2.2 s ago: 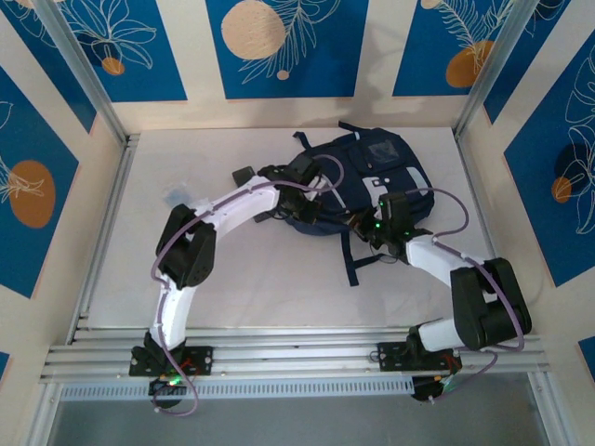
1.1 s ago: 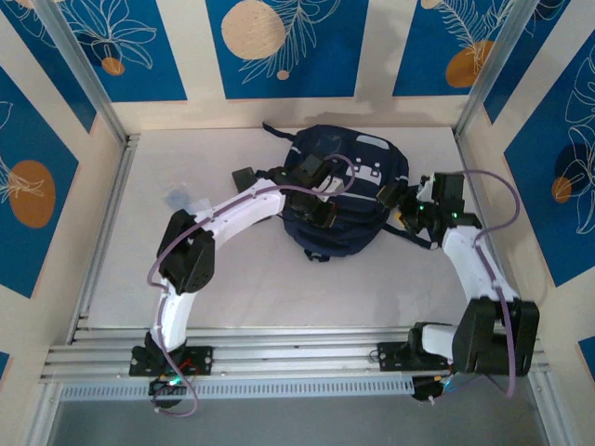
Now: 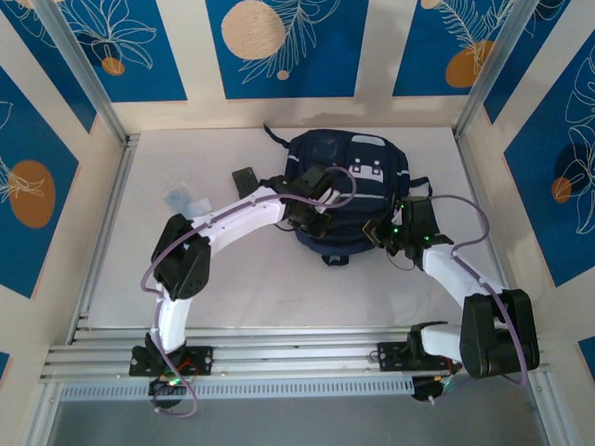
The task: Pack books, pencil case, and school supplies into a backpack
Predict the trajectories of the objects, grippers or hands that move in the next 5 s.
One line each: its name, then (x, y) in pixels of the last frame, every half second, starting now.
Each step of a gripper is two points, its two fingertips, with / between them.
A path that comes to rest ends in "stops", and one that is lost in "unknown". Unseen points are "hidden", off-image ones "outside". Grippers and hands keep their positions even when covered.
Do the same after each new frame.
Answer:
navy blue backpack: (346, 192) (340, 188) (340, 184) (340, 190) (340, 192) (337, 193) (333, 193) stops
robot's left gripper: (320, 228)/(320, 228) (293, 211)/(294, 211) (289, 202)/(289, 202) (307, 209)/(307, 209) (323, 216)/(323, 216) (301, 210)/(302, 210) (283, 188)/(289, 190) (247, 189)/(277, 194) (235, 193)/(265, 192) (235, 192)/(262, 186) (238, 194)/(256, 189)
robot's right gripper: (377, 226)/(378, 226) (391, 218)/(391, 218) (394, 209)/(395, 209) (392, 195)/(407, 214) (357, 208)/(367, 225) (359, 215)/(359, 215) (354, 210)/(354, 211) (335, 198)/(347, 214) (351, 196)/(373, 212) (357, 207)/(380, 222) (356, 206)/(379, 221)

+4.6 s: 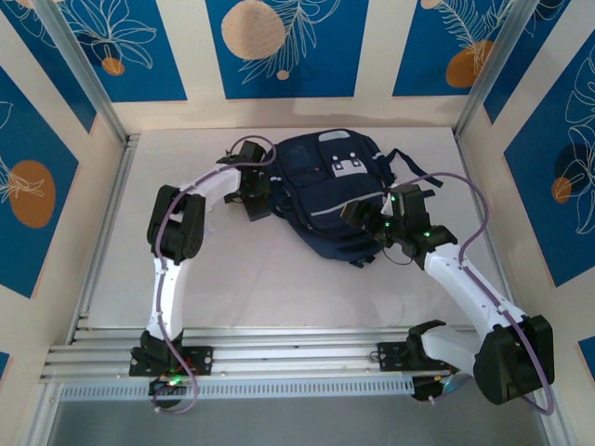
black pencil case: (251, 193) (246, 196) (259, 192) (272, 195) (285, 202) (349, 195) (394, 197) (418, 200) (416, 203) (387, 205) (337, 200)
robot's left gripper: (235, 195)/(262, 188) (237, 195)/(256, 190) (245, 182)/(262, 172) (280, 203)/(294, 191) (280, 207)/(298, 191) (277, 185)/(304, 179) (329, 206)/(350, 224) (336, 213)/(344, 224) (336, 196)/(336, 196) (331, 172)/(331, 172) (336, 173)/(336, 173)
robot's right gripper: (357, 207)/(380, 222) (354, 206)/(377, 220) (319, 205)/(340, 213) (292, 205)/(310, 209) (300, 209)/(306, 210) (356, 205)/(362, 208) (426, 216)/(431, 222) (428, 215)/(432, 221) (436, 217)/(440, 223) (394, 218)/(397, 224) (348, 205)/(352, 210)

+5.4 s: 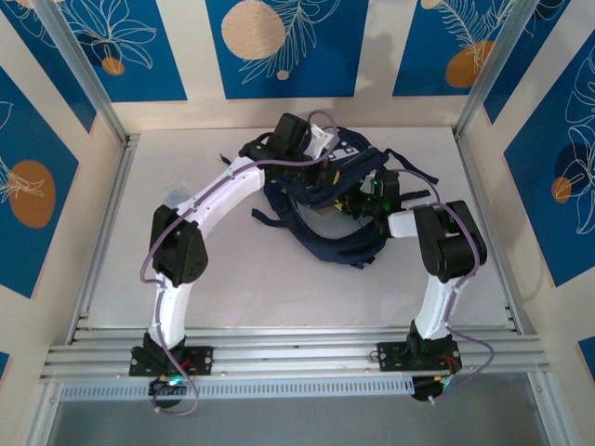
clear plastic stationery pouch: (189, 210) (189, 210) (189, 210) (189, 210) (189, 210) (189, 210) (189, 210) (190, 211) (193, 202) (228, 200) (271, 199)
robot's left gripper: (338, 176)/(338, 176) (336, 176)/(336, 176) (323, 183)/(334, 187) (225, 185)/(253, 180) (172, 200)/(197, 187) (173, 210)/(197, 197) (176, 210)/(196, 201) (181, 207)/(190, 202) (187, 196)/(194, 192) (249, 190)/(256, 186) (289, 189)/(295, 184)
robot's right gripper: (336, 185)/(339, 190) (346, 183)/(355, 199) (382, 209)/(409, 226) (385, 203)/(412, 221) (383, 212)/(409, 228) (383, 213)/(410, 230) (383, 215)/(410, 232) (384, 214)/(411, 231) (382, 212)/(409, 228) (335, 212)/(359, 220) (306, 214)/(328, 217)

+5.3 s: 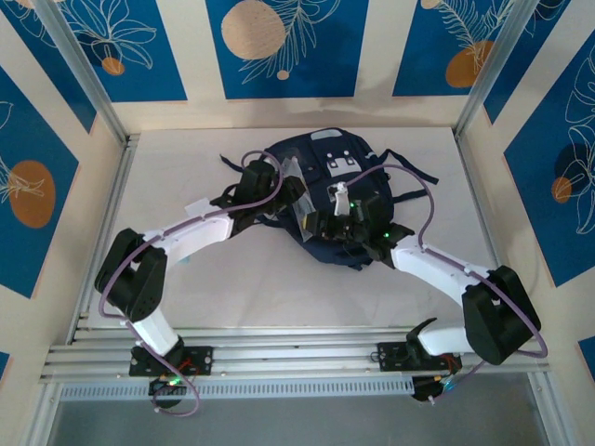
clear plastic stationery pouch: (297, 198) (347, 191) (395, 188) (421, 190) (421, 190) (380, 196) (345, 196) (335, 190) hidden hidden hidden
robot's left gripper: (296, 192)/(304, 186) (285, 191)/(310, 179) (313, 192)/(340, 205) (330, 212)/(342, 228) (335, 206)/(336, 207) (334, 187)/(334, 187) (338, 184)/(339, 184) (339, 184)/(340, 184) (339, 186)/(339, 187) (340, 188)/(340, 188) (340, 197)/(340, 197)
robot's right gripper: (312, 212)/(319, 213) (343, 204)/(344, 205) (415, 211)/(416, 212) (430, 215)/(430, 216) (431, 216)/(431, 217) (400, 214)/(400, 215) (351, 209)/(352, 210) (336, 189)/(337, 191) (365, 197)/(376, 210) (390, 195)/(405, 212) (366, 183)/(371, 191)

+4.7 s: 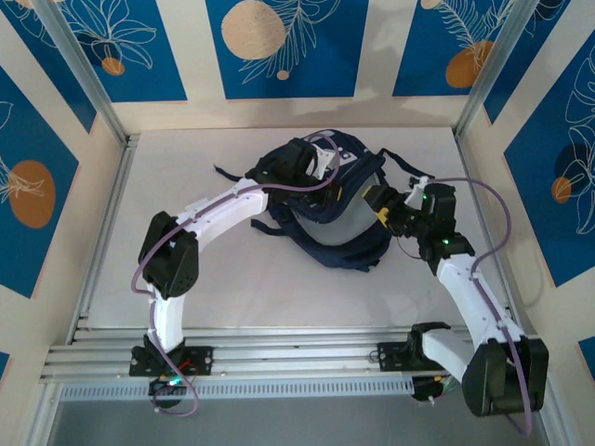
robot's left gripper: (340, 192)/(340, 192) (331, 197)/(344, 201) (271, 199)/(290, 196) (277, 192)/(294, 190) (286, 203)/(300, 202) (287, 217)/(299, 221) (290, 224)/(294, 226) (288, 226)/(288, 226) (306, 250)/(306, 250) (334, 256)/(334, 256) (322, 239)/(337, 243)
robot's right gripper: (376, 188)/(389, 205) (367, 185)/(367, 185) (369, 186)/(369, 186) (370, 186)/(370, 187) (370, 186)/(370, 186) (371, 187)/(371, 188) (373, 188)/(373, 188) (373, 191)/(373, 191) (370, 201)/(370, 201) (380, 204)/(384, 208) (373, 225)/(388, 236)

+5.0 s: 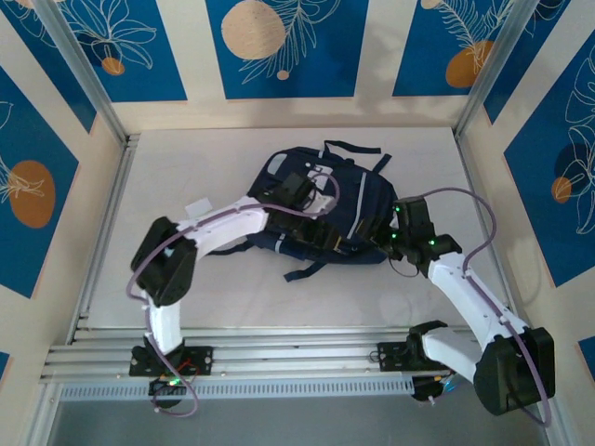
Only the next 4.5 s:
navy blue backpack: (324, 206) (324, 206) (324, 202) (323, 198) (319, 194) (319, 194) (322, 190) (317, 186) stops
robot's left gripper: (323, 240)/(337, 244) (292, 229)/(309, 225) (290, 224)/(306, 218) (287, 221)/(302, 215) (283, 219)/(299, 212) (281, 218)/(296, 211) (277, 192)/(293, 186) (264, 212)/(280, 203) (293, 217)/(298, 214) (297, 218)/(297, 218)
robot's right gripper: (374, 224)/(389, 236) (350, 243)/(365, 247) (341, 238)/(361, 240) (335, 236)/(357, 237) (319, 237)/(335, 237) (335, 236)/(335, 236) (348, 233)/(349, 233) (319, 230)/(319, 230) (311, 230)/(311, 230) (351, 231)/(352, 231)

